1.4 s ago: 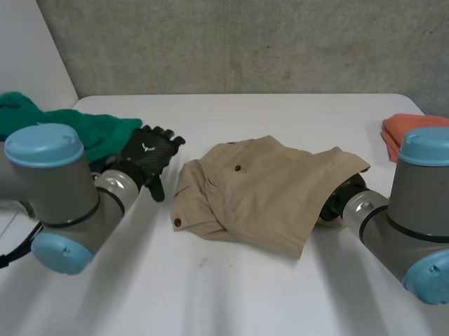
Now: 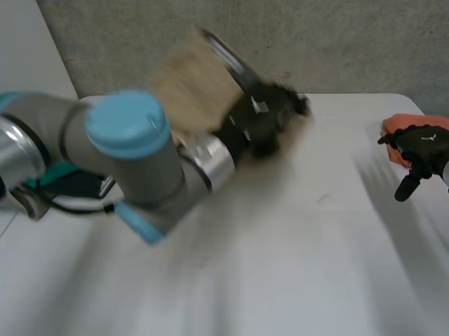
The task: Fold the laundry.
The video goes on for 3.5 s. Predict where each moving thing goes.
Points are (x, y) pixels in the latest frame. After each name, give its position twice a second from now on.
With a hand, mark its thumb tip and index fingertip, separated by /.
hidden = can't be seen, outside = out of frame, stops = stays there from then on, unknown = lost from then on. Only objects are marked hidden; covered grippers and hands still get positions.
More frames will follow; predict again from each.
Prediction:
tan shorts: (219, 116) (232, 194) (230, 195) (229, 189) (227, 183) (230, 182) (238, 80) (238, 90)
left robot hand: (267, 152)/(307, 112) (174, 235)/(203, 182) (154, 245)/(173, 207) (152, 223)/(166, 193) (147, 195)/(156, 173) (131, 164)/(138, 146) outside (159, 167)/(168, 147)
right robot hand: (399, 198)/(380, 142) (349, 239)/(307, 189) (323, 242)/(292, 208) (318, 235)/(292, 207) (316, 229)/(290, 202) (335, 178)/(316, 159) outside (309, 163)/(296, 144)

